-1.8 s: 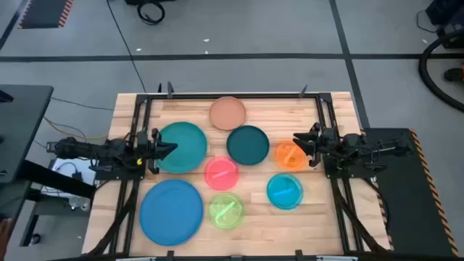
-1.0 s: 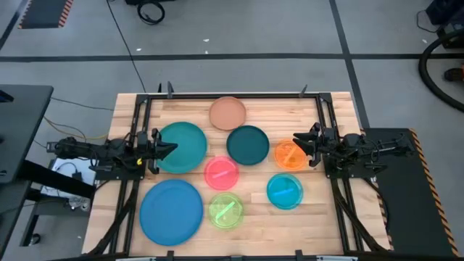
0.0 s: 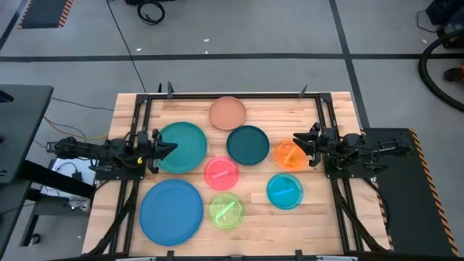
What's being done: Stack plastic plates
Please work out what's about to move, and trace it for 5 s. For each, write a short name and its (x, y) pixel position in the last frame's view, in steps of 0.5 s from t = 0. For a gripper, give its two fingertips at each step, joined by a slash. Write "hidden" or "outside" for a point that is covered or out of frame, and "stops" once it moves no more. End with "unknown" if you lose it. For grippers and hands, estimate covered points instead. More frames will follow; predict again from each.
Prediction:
robot's left gripper: (178, 145)/(178, 145) (173, 139)/(173, 139) (177, 134)/(177, 135) (191, 136)/(192, 138) (194, 145)/(197, 150) (194, 152)/(197, 157) (193, 155)/(196, 159) (197, 159)/(200, 164) (195, 167)/(198, 172) (193, 166)/(196, 171) (189, 167)/(191, 169)
robot's right gripper: (293, 139)/(294, 134) (295, 137)/(296, 132) (296, 129)/(296, 125) (284, 135)/(285, 130) (272, 142)/(273, 137) (266, 149)/(267, 143) (266, 145)/(267, 139) (263, 140)/(264, 135) (262, 145)/(263, 139) stops

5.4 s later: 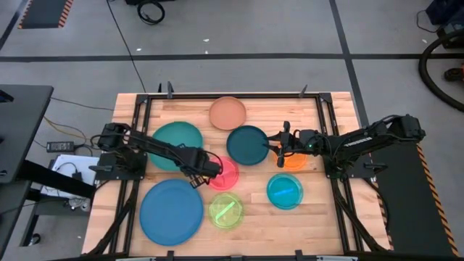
large teal plate: (176, 146) (172, 169) (167, 192) (167, 204) (170, 207) stops
robot's left gripper: (188, 166)/(188, 167) (188, 179)/(188, 179) (176, 219)/(177, 219) (181, 229)/(182, 231) (185, 227)/(189, 233) (190, 214)/(192, 221) (210, 184)/(211, 191) (229, 166)/(229, 173) (243, 160)/(242, 166) (244, 161)/(243, 167) (243, 164)/(243, 164)
robot's right gripper: (262, 144)/(263, 139) (262, 144)/(264, 139) (262, 142)/(264, 137) (263, 138)/(264, 132) (262, 139)/(264, 134) (262, 143)/(263, 137) (262, 147)/(263, 142) (268, 152)/(269, 146) (272, 156)/(273, 151) stops

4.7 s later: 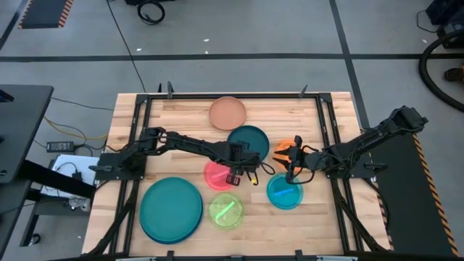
dark teal plate: (248, 145) (247, 146) (236, 147) (213, 160) (187, 183) (175, 203) (174, 205) (173, 208) stops
robot's left gripper: (244, 162)/(243, 166) (243, 165)/(243, 165) (234, 168)/(234, 168) (220, 181)/(220, 181) (198, 207)/(198, 207) (188, 224)/(188, 224) (190, 221)/(191, 221) (186, 222)/(189, 224) (194, 212)/(197, 217) (204, 195)/(206, 200) (211, 183)/(211, 188)
robot's right gripper: (273, 158)/(275, 152) (273, 158)/(274, 152) (271, 153)/(273, 147) (269, 145)/(270, 139) (267, 137)/(269, 131) (267, 138)/(268, 132) (267, 138)/(268, 133) (266, 138)/(268, 133) (266, 139)/(268, 133) (266, 146)/(268, 140) (268, 156)/(269, 150)

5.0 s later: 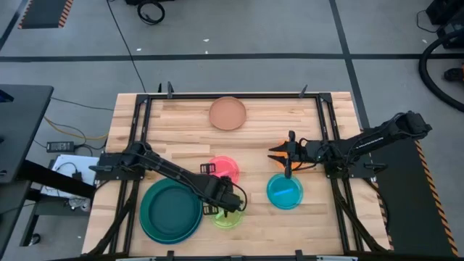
terracotta plate: (228, 113) (228, 113) (228, 113) (228, 113) (228, 113) (228, 113) (227, 113) (222, 114) (220, 113) (218, 115) (208, 136)
robot's left gripper: (211, 183)/(211, 188) (221, 168)/(221, 173) (232, 149)/(231, 153) (239, 129)/(239, 134) (235, 125)/(235, 129) (233, 125)/(233, 129) (228, 128)/(229, 131) (225, 130)/(225, 130) (223, 129)/(223, 129) (222, 127)/(222, 127) (215, 131)/(215, 131)
robot's right gripper: (268, 156)/(269, 150) (272, 169)/(272, 164) (274, 173)/(274, 167) stops

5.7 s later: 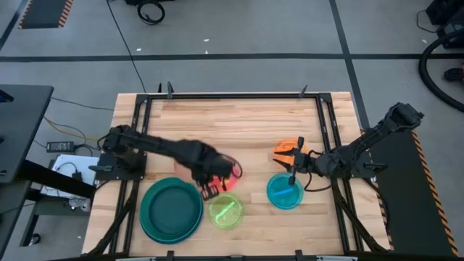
terracotta plate: (194, 165) (178, 186) (174, 207) (172, 208) (172, 209) (173, 210) stops
robot's left gripper: (206, 181)/(206, 181) (195, 203)/(195, 203) (193, 221)/(193, 221) (190, 223)/(190, 223) (189, 222)/(191, 224) (193, 216)/(198, 220) (203, 202)/(205, 208) (209, 192)/(210, 198) (213, 186)/(212, 192) (214, 182)/(213, 187) (212, 179)/(211, 185)
robot's right gripper: (273, 158)/(274, 152) (269, 141)/(271, 135) (267, 133)/(270, 127) (267, 133)/(269, 127) (267, 133)/(269, 127) (267, 133)/(269, 127) (267, 133)/(269, 127) (267, 135)/(268, 129) stops

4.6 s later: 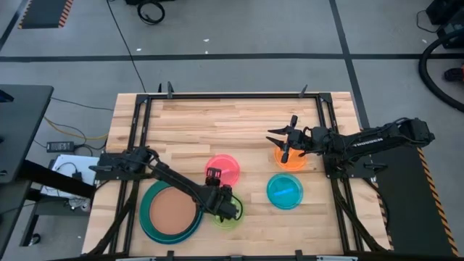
translucent pink plate: (223, 171) (223, 171) (223, 170) (218, 167) (213, 164) (198, 188) (183, 208) (170, 212) stops
robot's left gripper: (214, 181)/(213, 187) (212, 179)/(211, 185) (215, 183)/(215, 185) (214, 184)/(214, 185) (211, 180)/(211, 181) (206, 208)/(207, 208) (192, 221)/(192, 221) (180, 223)/(181, 223) (178, 220)/(183, 223) (207, 220)/(210, 227) (215, 223)/(216, 230)

